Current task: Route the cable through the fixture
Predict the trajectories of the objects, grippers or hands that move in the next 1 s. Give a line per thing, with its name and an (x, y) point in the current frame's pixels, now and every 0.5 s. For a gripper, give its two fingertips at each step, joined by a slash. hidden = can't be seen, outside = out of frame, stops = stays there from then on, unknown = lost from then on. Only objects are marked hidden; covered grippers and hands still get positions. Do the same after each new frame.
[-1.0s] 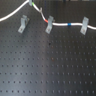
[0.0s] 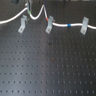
white cable with colored markers: (45, 13) (45, 14) (44, 18)
robot gripper: (29, 14)/(31, 13) (25, 13)/(27, 13) (21, 12)/(22, 11)

